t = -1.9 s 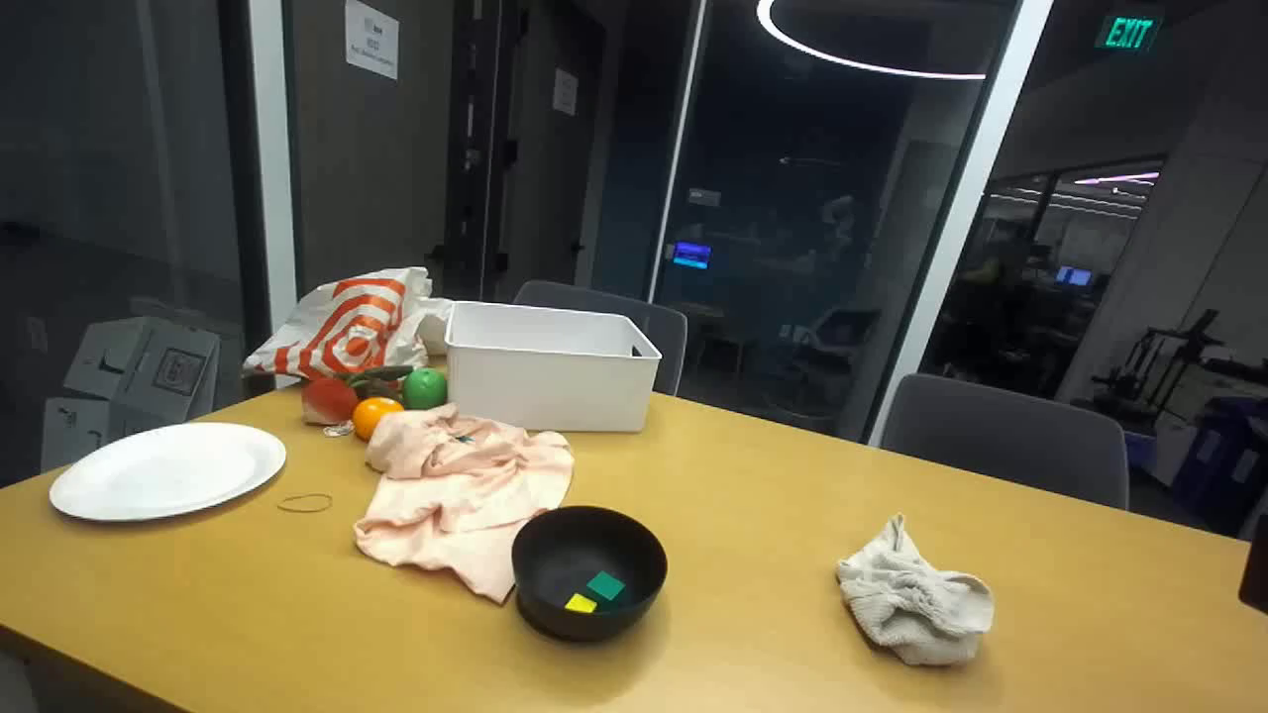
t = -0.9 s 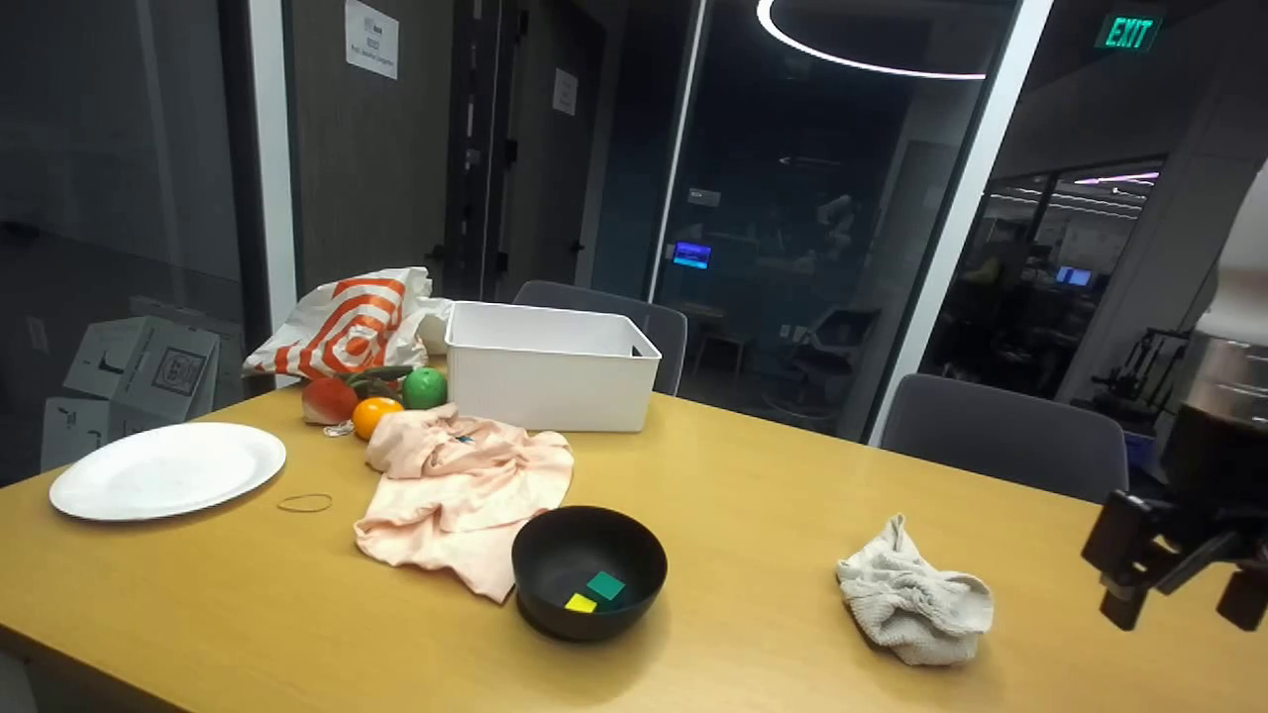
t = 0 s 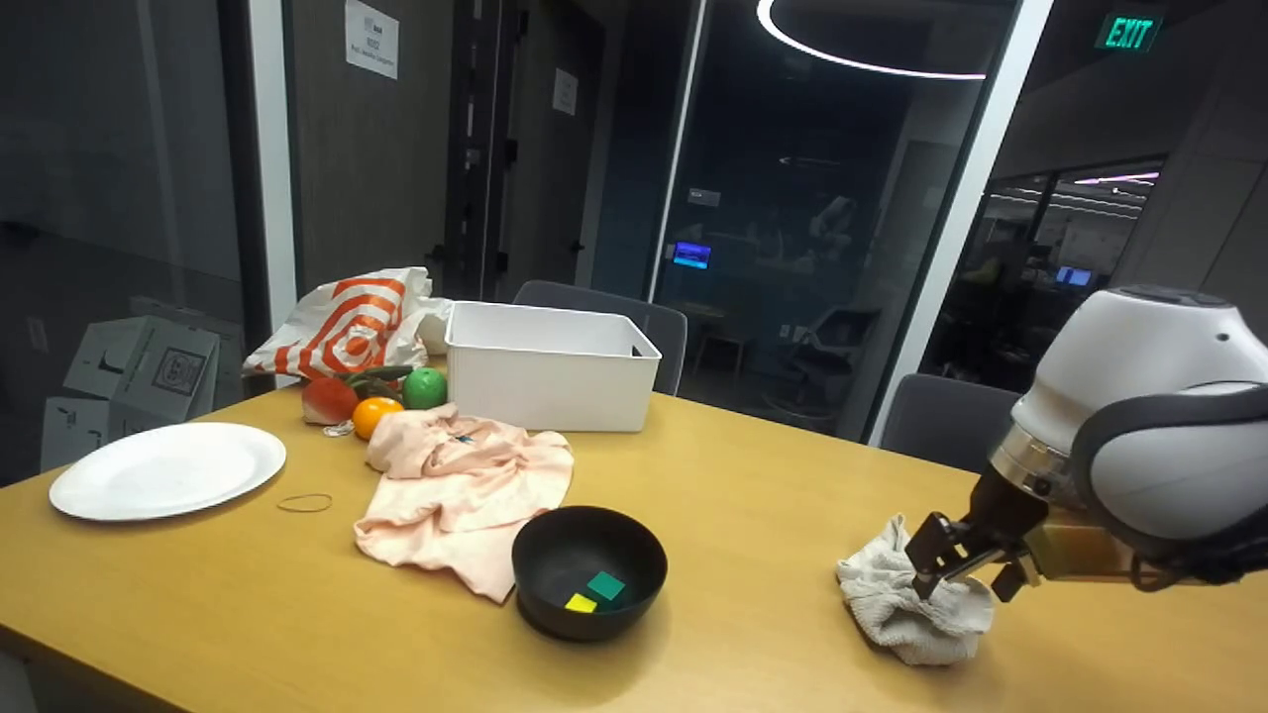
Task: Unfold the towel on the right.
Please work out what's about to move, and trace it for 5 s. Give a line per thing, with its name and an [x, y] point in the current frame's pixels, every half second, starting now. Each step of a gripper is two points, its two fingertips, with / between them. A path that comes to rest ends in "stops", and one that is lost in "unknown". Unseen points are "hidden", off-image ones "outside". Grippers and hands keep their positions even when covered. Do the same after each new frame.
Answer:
off-white towel: [913, 600] [913, 600] [909, 598] [958, 620] [1007, 643] [1052, 664] stops
gripper: [995, 593]/[922, 592] [995, 607]/[924, 610] [964, 611]/[929, 613] [968, 590]/[963, 591] [1090, 618]/[1084, 619] [1186, 657]/[1149, 664] [1204, 661]/[1144, 672] [1195, 695]/[1104, 710] [1200, 695]/[1105, 694] [1153, 697]/[1112, 693] [1133, 680]/[1125, 679]

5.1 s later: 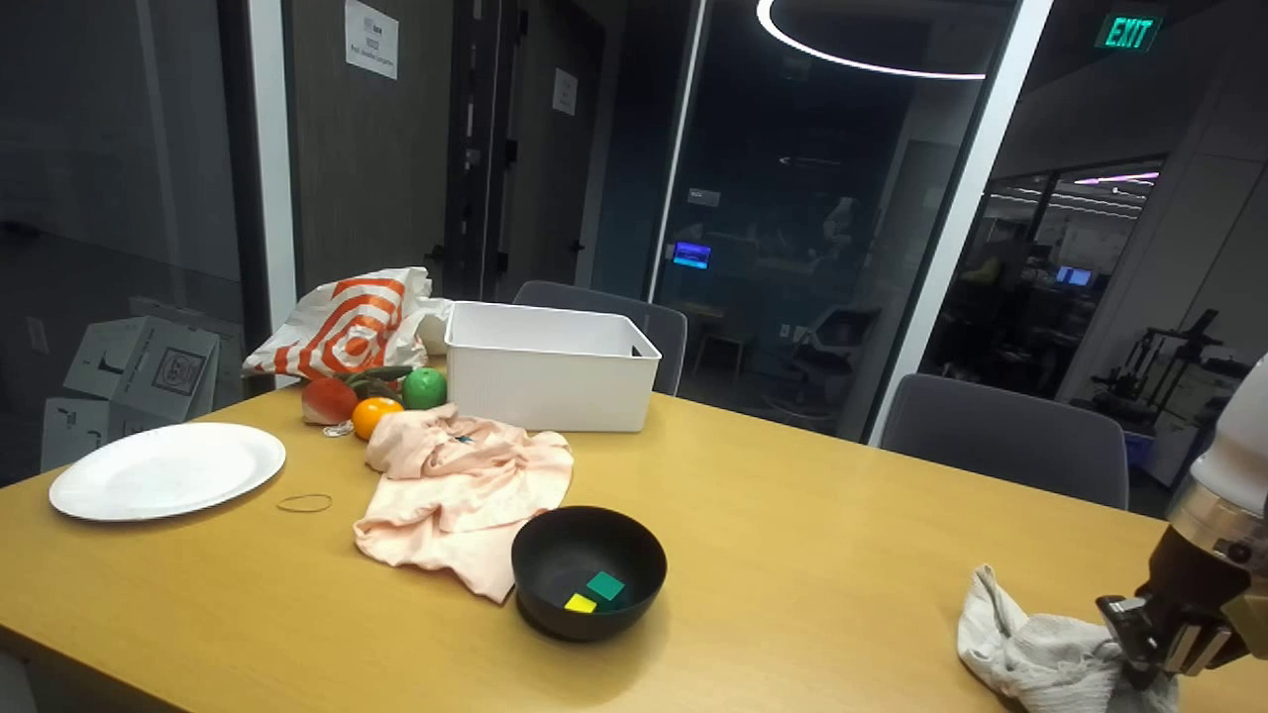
off-white towel: [1056, 660] [1084, 669] [1100, 682] stops
gripper: [1145, 681]/[1134, 680] outside outside outside outside/[1189, 707] [1179, 709]/outside outside outside outside outside outside

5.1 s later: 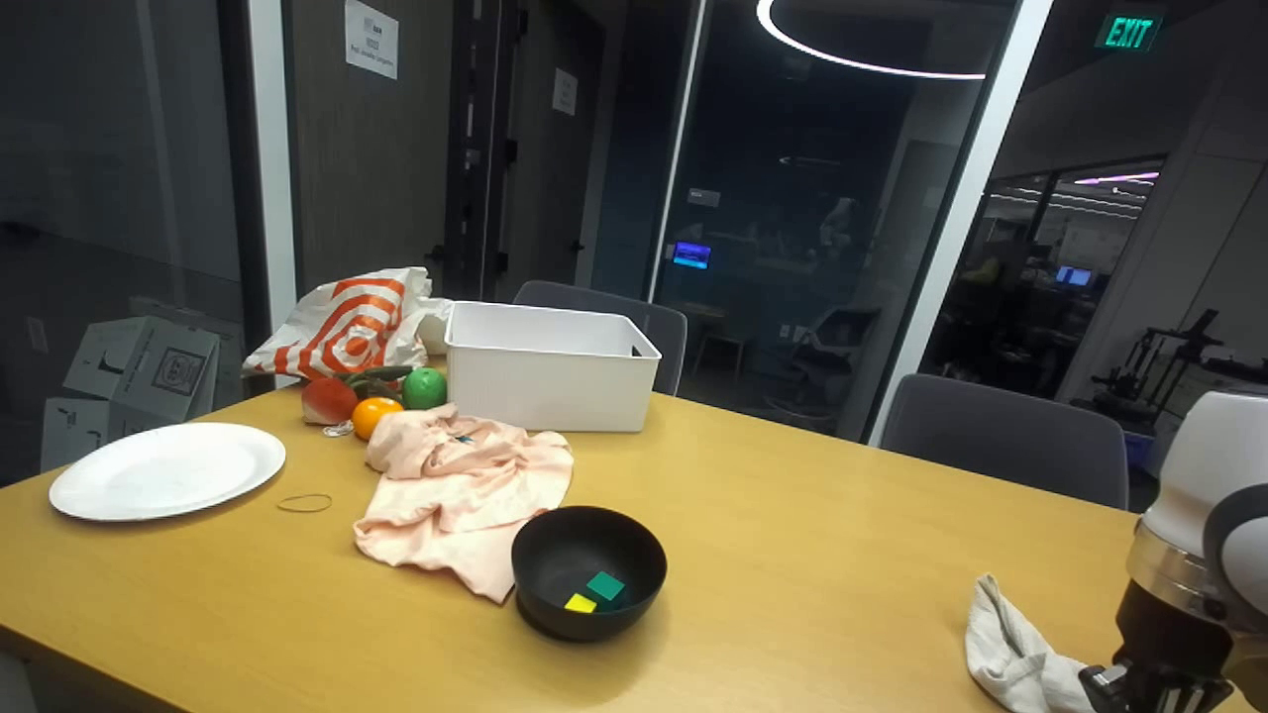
off-white towel: [1094, 685] [1048, 669] [985, 660] [926, 660] stops
gripper: outside [1060, 684]/[1054, 684] [967, 660]/[962, 660] [942, 640]/[924, 639] [1014, 676]/[968, 674] [1051, 706]/outside [1064, 685]/outside outside outside outside outside

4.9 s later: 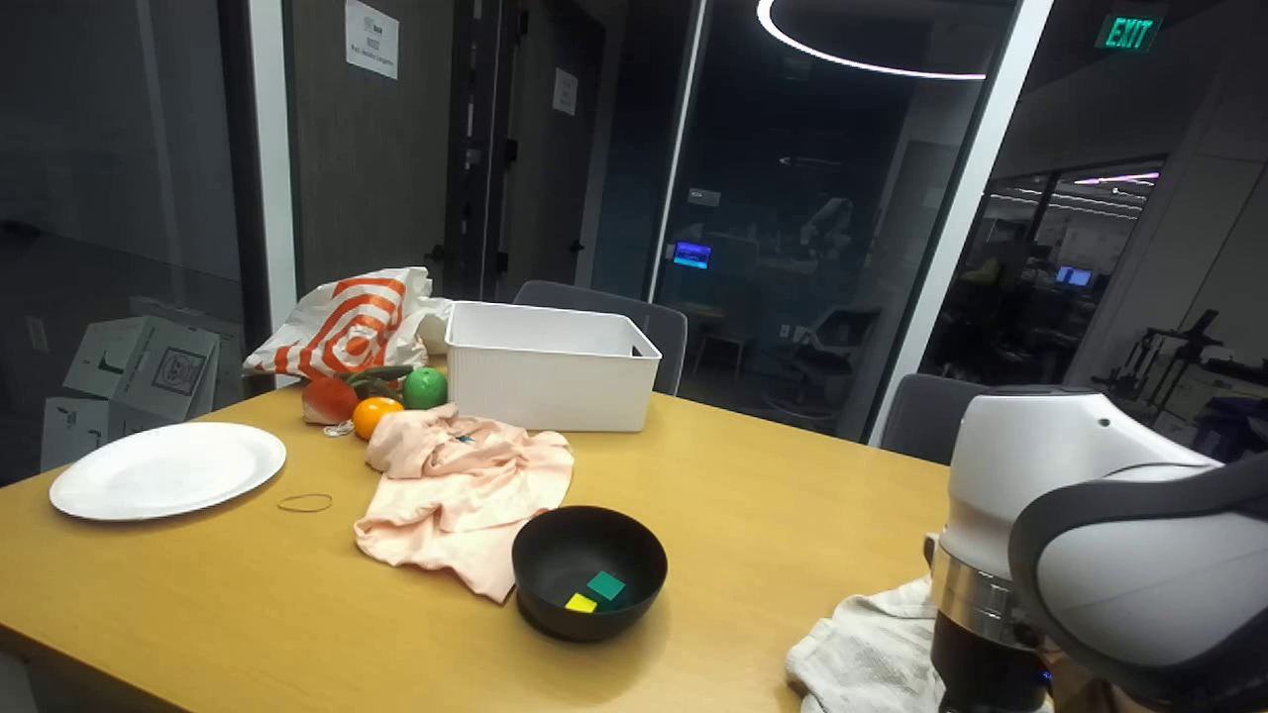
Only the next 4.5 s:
off-white towel: [917, 662] [917, 662] [920, 662] [931, 662] [948, 662] [956, 665] stops
gripper: outside outside outside outside outside outside outside [1226, 709]/outside [1173, 646]/[1064, 651] [1139, 613]/[1039, 610]

